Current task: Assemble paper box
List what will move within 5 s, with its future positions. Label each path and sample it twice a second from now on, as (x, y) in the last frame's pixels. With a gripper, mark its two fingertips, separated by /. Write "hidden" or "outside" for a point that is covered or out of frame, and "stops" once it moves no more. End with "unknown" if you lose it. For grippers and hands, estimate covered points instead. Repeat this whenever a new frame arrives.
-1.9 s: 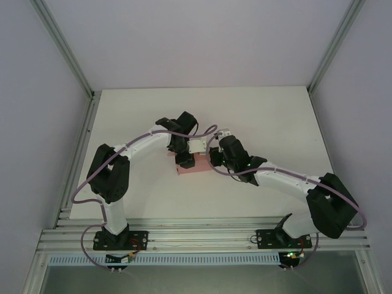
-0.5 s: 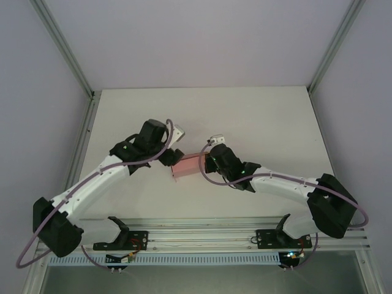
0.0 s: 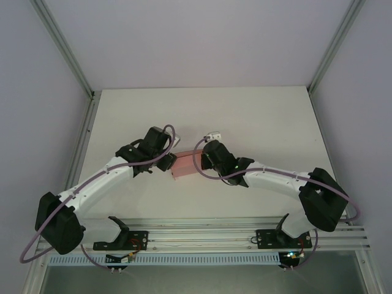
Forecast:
robot's left gripper: (162, 147)/(172, 154) (163, 150)/(169, 155) (167, 152)/(171, 154) (166, 149)/(169, 151) (169, 149)/(169, 149) (169, 150)/(169, 150) (169, 150)/(169, 150) (166, 152)/(166, 152) (166, 154)/(166, 154) (165, 156)/(166, 156) (153, 162)/(169, 161)

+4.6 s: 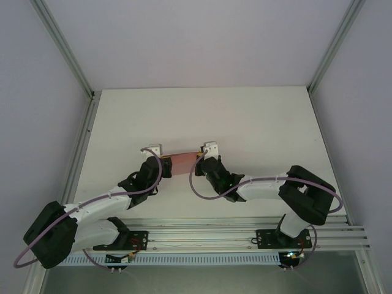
pink paper box: (183, 164) (183, 164) (183, 164) (183, 164) (183, 162) (184, 159) (186, 157) (186, 156) (187, 154) (189, 153) (190, 151)
robot's left gripper: (163, 156)/(168, 156) (152, 162)/(169, 161) (152, 157)/(171, 148) (158, 159)/(172, 149) (163, 155)/(171, 149) (164, 153)/(171, 148) (166, 152)/(172, 147) (168, 152)/(172, 148) (171, 149)/(171, 149) (173, 148)/(173, 148) (174, 147)/(176, 146)
robot's right gripper: (201, 154)/(201, 154) (201, 154)/(201, 154) (201, 154)/(201, 153) (201, 154)/(201, 154) (199, 156)/(202, 155) (191, 146)/(204, 144) (198, 143)/(209, 144) (200, 144)/(205, 145) (203, 143)/(207, 144) (205, 142)/(208, 142) (206, 139)/(208, 139)

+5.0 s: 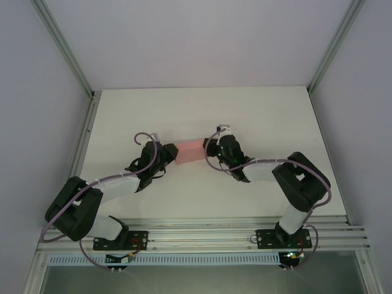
pink paper box: (190, 151) (191, 152) (191, 153) (192, 153) (195, 148) (201, 141) (202, 150) stops
robot's left gripper: (173, 147)/(176, 146) (169, 149)/(180, 145) (136, 133)/(157, 124) (112, 158)/(132, 146) (111, 158)/(132, 147) (108, 161)/(129, 148) (108, 161)/(129, 149) (105, 152)/(127, 143) (111, 147)/(133, 143) (123, 150)/(144, 149) (121, 142)/(142, 140)
robot's right gripper: (206, 139)/(208, 139) (203, 138)/(210, 138) (192, 135)/(207, 123) (195, 153)/(192, 134) (194, 150)/(193, 143) (205, 139)/(205, 132) (201, 162)/(205, 141) (244, 136)/(267, 131) (255, 142)/(276, 142) (264, 136)/(284, 140) (264, 138)/(284, 142)

